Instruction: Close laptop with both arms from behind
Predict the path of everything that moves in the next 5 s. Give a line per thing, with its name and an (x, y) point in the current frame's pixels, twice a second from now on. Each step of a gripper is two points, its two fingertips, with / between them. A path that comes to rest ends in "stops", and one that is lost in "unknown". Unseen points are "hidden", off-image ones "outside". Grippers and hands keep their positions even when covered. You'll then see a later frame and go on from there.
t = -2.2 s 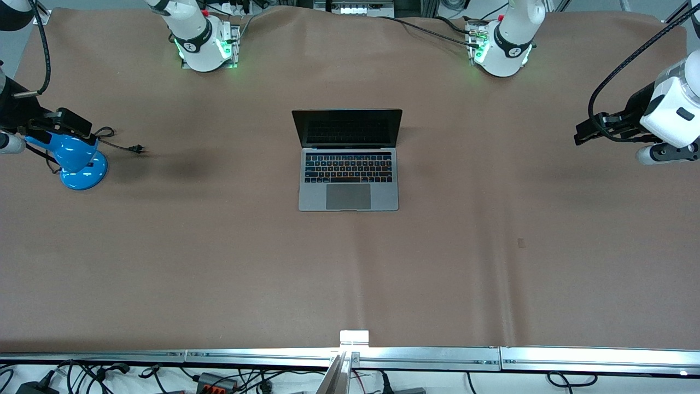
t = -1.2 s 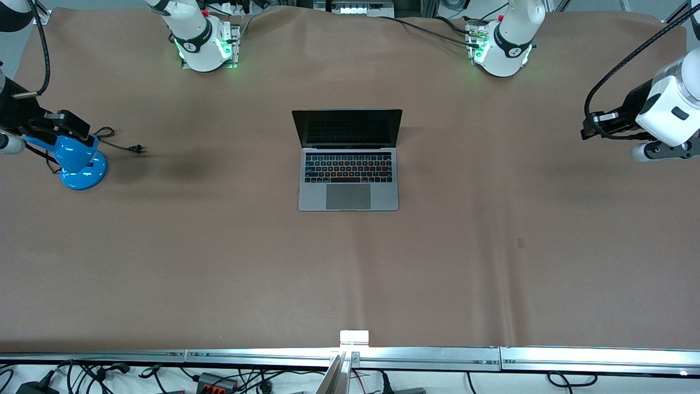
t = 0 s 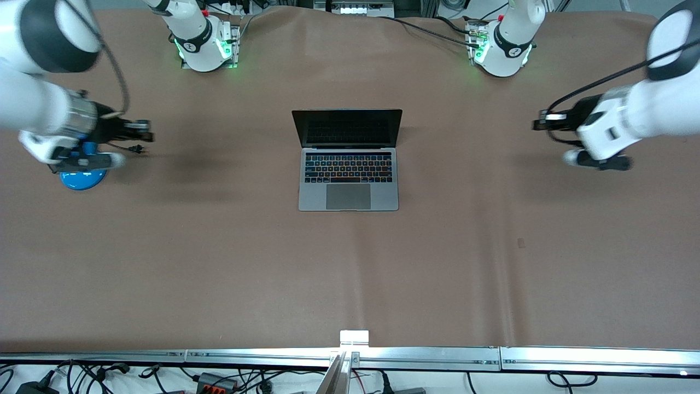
grey laptop: (348, 160) (348, 160) (348, 160) (348, 160) (348, 160) (348, 162) (348, 166) (348, 174) stops
robot's left gripper: (535, 127)/(535, 127) (475, 116)/(476, 116) (457, 93)/(457, 93) (426, 94)/(427, 95) (410, 99)/(410, 99) (401, 108)/(401, 108) (394, 116)/(395, 116) (391, 126)/(392, 126) (391, 144)/(391, 144) (389, 156)/(389, 156) (382, 162)/(382, 162)
robot's right gripper: (149, 138)/(150, 138) (225, 115)/(225, 115) (277, 94)/(277, 94) (302, 93)/(303, 93) (311, 111)/(311, 111) (312, 115)/(312, 115) (311, 121)/(312, 121) (306, 139)/(307, 139) (308, 160)/(308, 160) (309, 177)/(309, 177) (307, 185)/(307, 185)

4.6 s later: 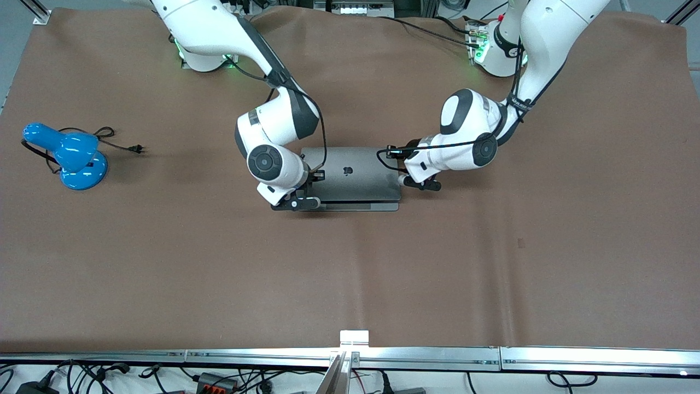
robot's left gripper: (387, 157)/(387, 157) (382, 163)/(382, 163) (382, 169)/(382, 169) (381, 170)/(381, 170) (398, 165)/(398, 165) (461, 158)/(461, 158) (537, 146)/(551, 146) (576, 138)/(620, 133) (576, 130)/(619, 126) stops
robot's right gripper: (309, 179)/(309, 179) (307, 186)/(308, 186) (308, 187)/(308, 187) (308, 188)/(308, 188) (289, 190)/(289, 190) (236, 170)/(237, 170) (181, 171)/(209, 170) (118, 182)/(159, 182) (56, 191)/(97, 192) (55, 185)/(97, 185) (65, 156)/(107, 155)

